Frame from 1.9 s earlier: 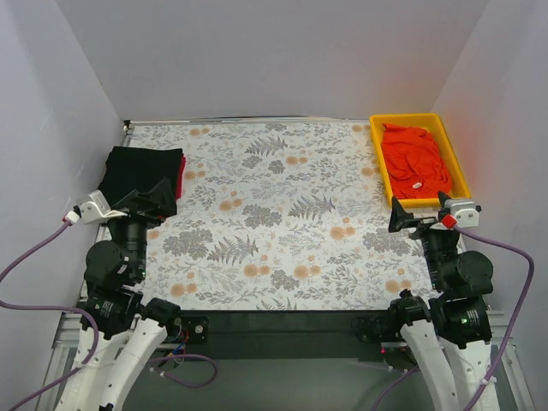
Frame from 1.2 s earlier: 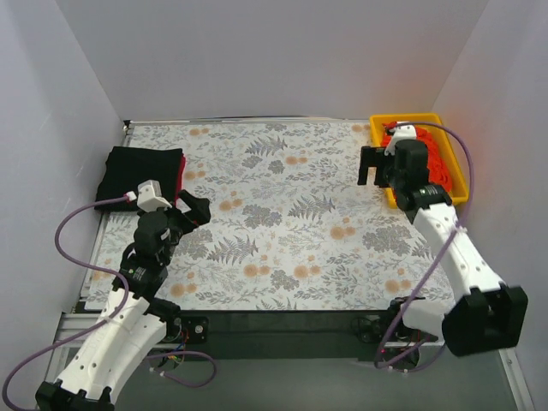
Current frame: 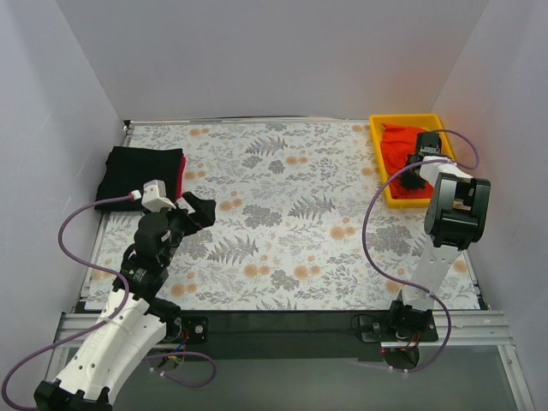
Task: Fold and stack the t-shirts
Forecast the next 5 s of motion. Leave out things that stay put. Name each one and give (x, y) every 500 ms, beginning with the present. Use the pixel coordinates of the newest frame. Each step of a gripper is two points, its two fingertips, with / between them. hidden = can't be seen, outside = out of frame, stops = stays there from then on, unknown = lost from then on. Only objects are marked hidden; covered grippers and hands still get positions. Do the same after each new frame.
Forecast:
orange t-shirt: (414, 162) (390, 144) (290, 137) (261, 144) (277, 177) (287, 197) (287, 197) (287, 197) (286, 197) (284, 198) (278, 200)
robot's left gripper: (199, 214)/(209, 193) (200, 213)/(210, 193) (200, 213)/(210, 193) (202, 215)/(212, 194) (214, 227)/(225, 205) (211, 253)/(215, 229) (217, 248)/(213, 225) (223, 235)/(219, 217) (212, 230)/(212, 230) (202, 213)/(202, 213) (194, 206)/(194, 206)
robot's right gripper: (406, 186)/(406, 186) (380, 114)/(380, 114) (297, 81)/(297, 81) (305, 85)/(305, 85) (356, 192)/(371, 194) (344, 209)/(357, 209) (340, 213)/(353, 213) (340, 213)/(353, 213) (341, 215)/(354, 215) (336, 209)/(347, 208) (332, 200)/(338, 200)

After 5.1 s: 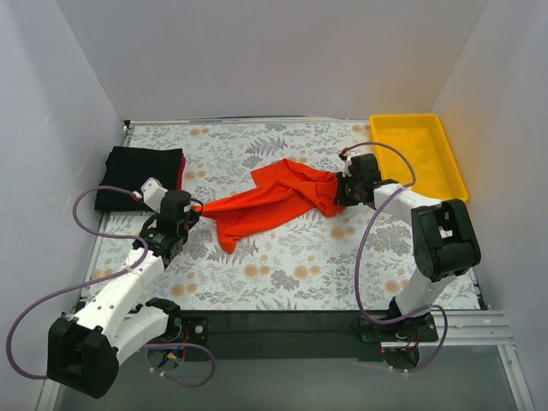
orange t-shirt: (277, 200) (277, 199) (272, 203) (272, 203) (272, 203) (272, 203) (260, 187) (273, 127) (288, 147) (289, 210) (280, 203)
robot's left gripper: (192, 205)/(192, 205) (177, 201)/(177, 201) (183, 207)/(183, 207) (186, 207)/(186, 207) (186, 207)/(186, 207) (186, 207)/(186, 207) (182, 148)/(182, 148) (142, 53)/(142, 53) (100, 70)/(100, 70) (192, 120)/(192, 120) (190, 152)/(190, 152)
robot's right gripper: (336, 200)/(336, 200) (372, 158)/(372, 158) (344, 158)/(357, 159) (341, 194)/(350, 195) (337, 193)/(345, 193) (337, 197)/(338, 197) (353, 141)/(353, 141) (421, 59)/(421, 59) (487, 48)/(487, 48) (388, 73)/(388, 73) (344, 120)/(344, 120)

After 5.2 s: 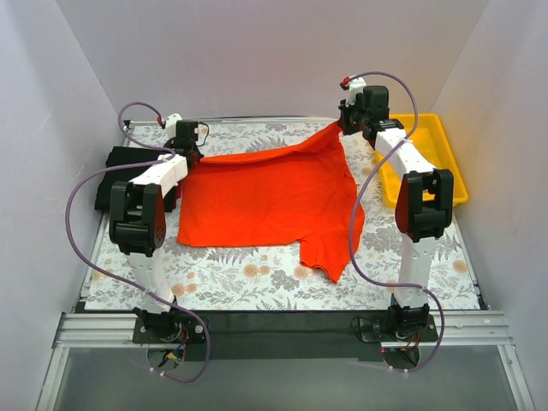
orange t-shirt: (276, 200) (275, 200) (275, 200) (275, 200) (275, 200) (273, 200) (269, 201) (271, 206) (276, 217) stops
robot's left gripper: (191, 155)/(191, 155) (190, 152)/(190, 151) (184, 161)/(191, 140) (199, 230)/(206, 213) (196, 232)/(200, 220) (182, 236)/(187, 221) (185, 226)/(193, 206) (188, 229)/(196, 209) (174, 243)/(181, 222) (214, 223)/(227, 203) (222, 242)/(237, 225)
robot's right gripper: (341, 121)/(341, 121) (335, 121)/(339, 121) (338, 157)/(349, 157) (354, 217)/(366, 219) (359, 228)/(362, 229) (369, 218)/(377, 219) (324, 242)/(331, 240) (316, 268)/(323, 265) (319, 293)/(330, 289) (354, 218)/(361, 219) (361, 211)/(367, 213)

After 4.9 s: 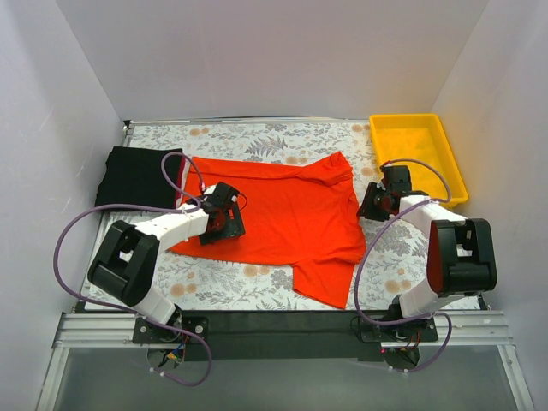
orange t-shirt: (277, 218) (277, 218) (277, 218) (277, 217) (277, 217) (277, 217) (278, 221) (279, 226) stops
robot's left gripper: (221, 245)/(235, 228) (220, 244)/(233, 227) (220, 244)/(233, 227) (219, 244)/(233, 227) (219, 244)/(232, 227) (218, 243)/(232, 225) (219, 224)/(233, 205) (218, 225)/(233, 206) (223, 228)/(238, 211) stops
robot's right gripper: (359, 212)/(366, 215) (361, 227)/(368, 229) (353, 234)/(358, 235) (370, 221)/(370, 221) (359, 229)/(371, 230) (319, 261)/(325, 259) (303, 290)/(309, 287) (288, 277)/(294, 273) (350, 192)/(358, 192) (349, 192)/(355, 193) (341, 189)/(341, 189)

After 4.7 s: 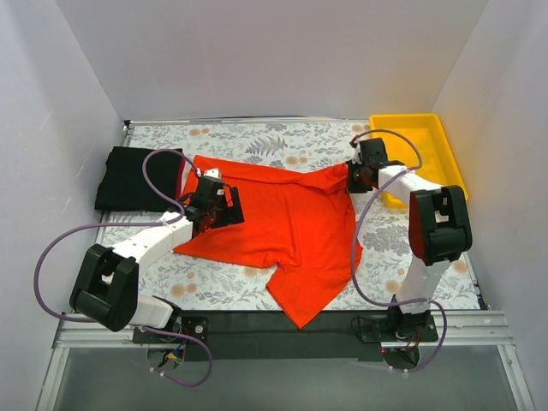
orange t-shirt: (280, 229) (278, 230) (277, 230) (277, 230) (277, 230) (277, 229) (280, 227) (286, 222) (293, 216) (290, 215) (281, 218)
robot's left gripper: (225, 227)/(240, 210) (225, 228)/(240, 210) (225, 229)/(241, 212) (226, 231)/(241, 213) (226, 231)/(241, 214) (226, 231)/(242, 214) (226, 232)/(242, 214) (222, 238)/(237, 221) (210, 231)/(220, 217) (199, 237)/(205, 222) (192, 248)/(202, 226)
robot's right gripper: (346, 190)/(346, 190) (299, 214)/(304, 211) (334, 186)/(342, 185) (348, 195)/(354, 196) (339, 184)/(349, 186) (334, 182)/(341, 183) (342, 176)/(342, 176) (368, 155)/(368, 155) (370, 166)/(370, 166) (375, 160)/(377, 160) (368, 160)/(378, 159)

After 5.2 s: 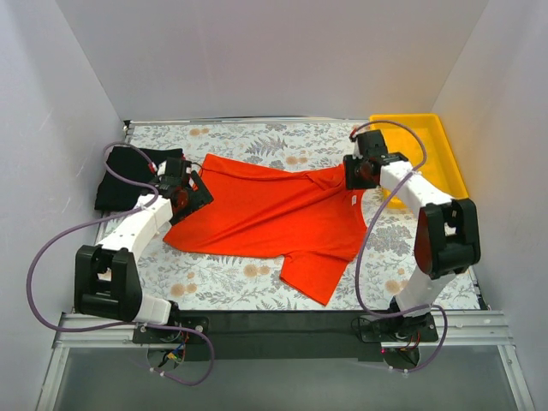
orange t-shirt: (277, 219) (278, 220) (282, 223) (282, 230) (282, 230) (280, 233) (279, 235) stops
robot's left gripper: (193, 219)/(203, 197) (202, 215)/(211, 194) (196, 225)/(202, 203) (190, 227)/(196, 204) (183, 204)/(191, 180) (180, 205)/(189, 180) (183, 208)/(192, 183) (184, 210)/(193, 185) (185, 211)/(193, 187) (188, 212)/(196, 189) (188, 196)/(191, 183)
robot's right gripper: (348, 187)/(358, 187) (343, 241)/(352, 241) (358, 247)/(369, 250) (348, 227)/(359, 228) (268, 252)/(272, 248) (261, 272)/(264, 267) (262, 262)/(266, 256) (265, 264)/(268, 259) (266, 287)/(269, 281) (274, 248)/(282, 240) (318, 208)/(333, 204)

